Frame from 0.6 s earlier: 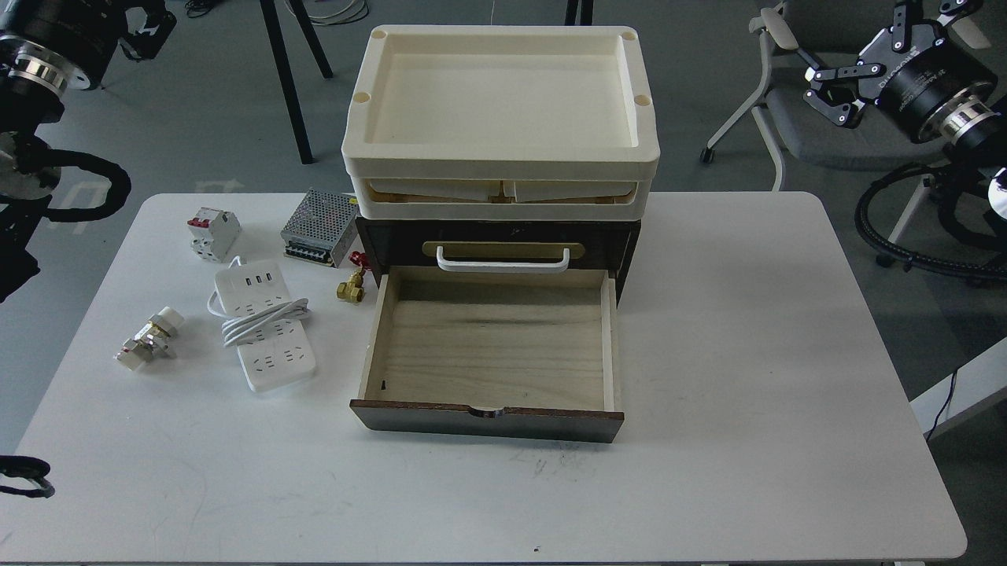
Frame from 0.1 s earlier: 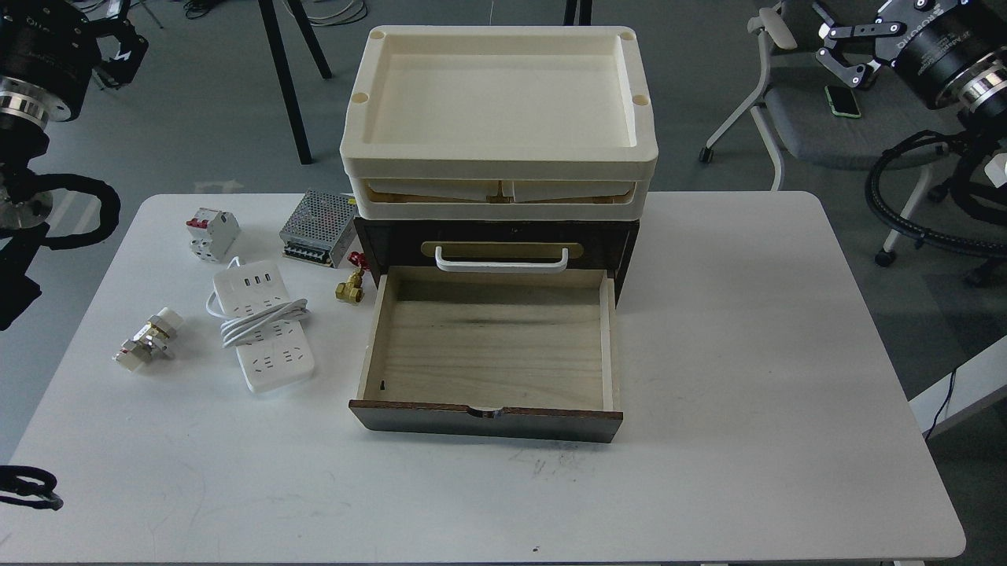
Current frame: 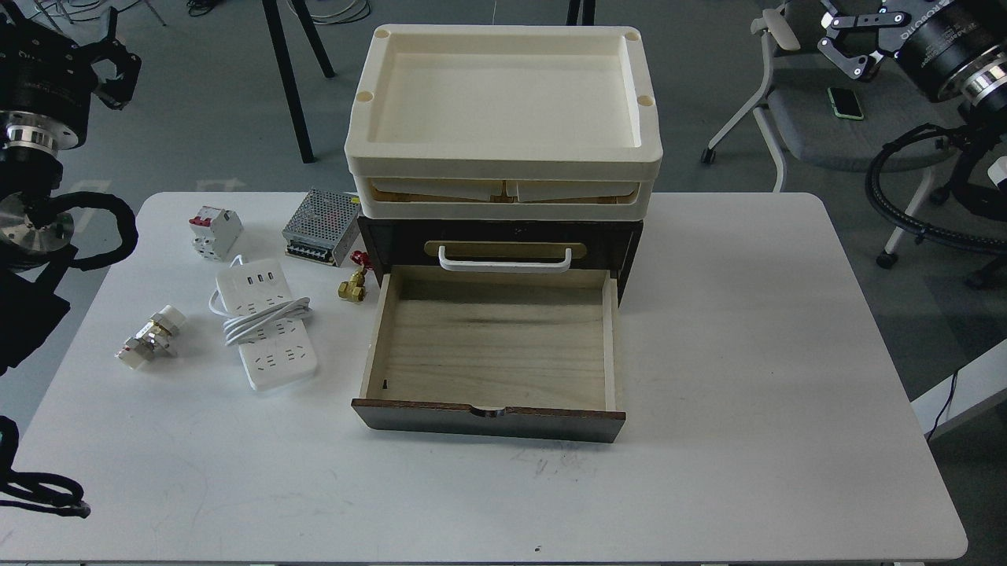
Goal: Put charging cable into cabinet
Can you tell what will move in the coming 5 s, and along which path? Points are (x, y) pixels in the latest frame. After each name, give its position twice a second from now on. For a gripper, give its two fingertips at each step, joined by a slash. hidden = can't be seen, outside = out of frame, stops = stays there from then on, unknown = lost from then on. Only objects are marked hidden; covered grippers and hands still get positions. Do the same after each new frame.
white power strip with coiled cable: (264, 325) (264, 325) (264, 325) (264, 325) (264, 325) (264, 325) (266, 327) (266, 327) (264, 327) (245, 317) (297, 322)
robot's left gripper: outside/(105, 19) outside outside (232, 300)/(182, 262) (283, 311)/(237, 277) (288, 344)/(246, 317) (288, 338)/(264, 322) (285, 315)/(285, 315) (274, 309)/(274, 309) (249, 295)/(249, 295) (246, 268)/(246, 268)
robot's right gripper: outside outside outside/(956, 42) outside outside/(902, 30) outside/(919, 35) outside/(924, 47) outside/(941, 53) outside/(944, 63) outside/(950, 68) outside/(954, 67)

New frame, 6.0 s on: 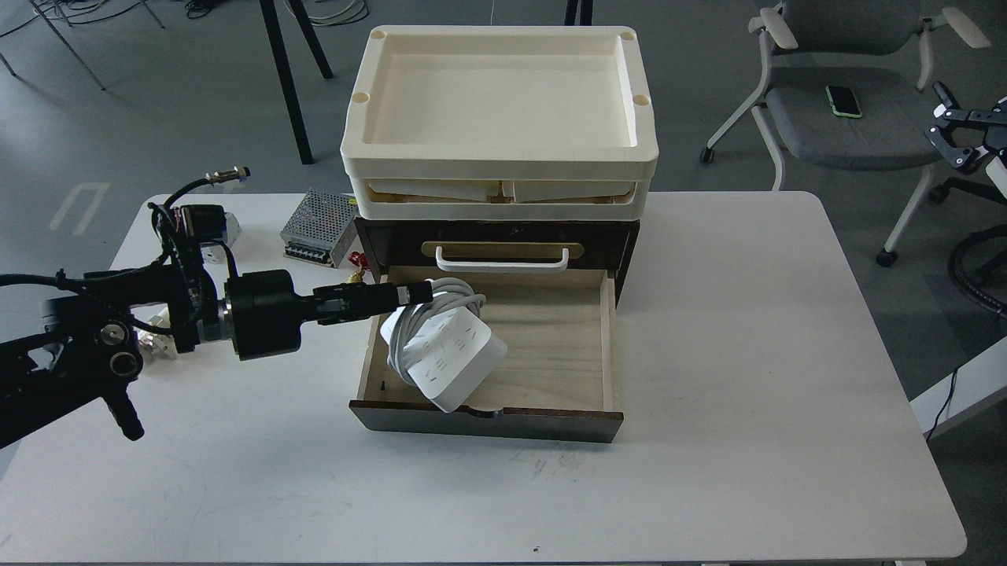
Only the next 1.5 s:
white power strip with coiled cable: (442, 346) (455, 330) (452, 336) (482, 347)
robot's left gripper: (421, 299)/(421, 299) (428, 290)/(428, 290) (420, 304)/(420, 304) (453, 312)/(442, 334)

